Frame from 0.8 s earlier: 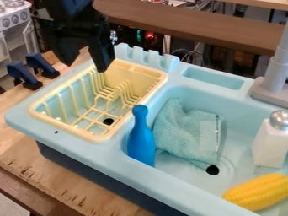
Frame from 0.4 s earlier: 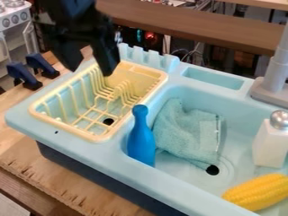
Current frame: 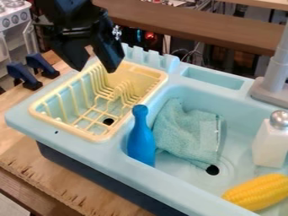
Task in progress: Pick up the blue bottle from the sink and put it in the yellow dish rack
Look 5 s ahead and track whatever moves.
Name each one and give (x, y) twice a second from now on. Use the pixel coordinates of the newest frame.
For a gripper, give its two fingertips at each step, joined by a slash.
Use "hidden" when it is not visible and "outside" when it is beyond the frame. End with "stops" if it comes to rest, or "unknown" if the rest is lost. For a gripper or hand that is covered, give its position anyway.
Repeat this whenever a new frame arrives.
blue bottle: (141, 141) (141, 141) (141, 141) (141, 141) (141, 141) (141, 141) (141, 140) (141, 138) (132, 126) (112, 111) (92, 96)
black robot gripper: (80, 71)/(111, 72) (120, 82)/(151, 87) (123, 99)/(160, 115) (121, 102)/(160, 124) (119, 103)/(156, 124) (119, 119)/(152, 136) (127, 120)/(150, 133) (132, 115)/(147, 125) (119, 101)/(134, 110) (97, 86)/(113, 94) (75, 71)/(91, 78)

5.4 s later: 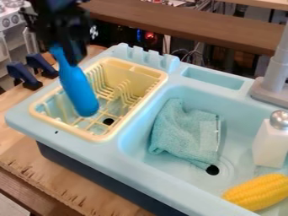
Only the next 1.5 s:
blue bottle: (76, 84) (70, 93) (65, 102) (60, 109)
black robot gripper: (58, 60)/(73, 65) (54, 64)/(75, 69) (51, 68)/(77, 72) (48, 71)/(78, 75)

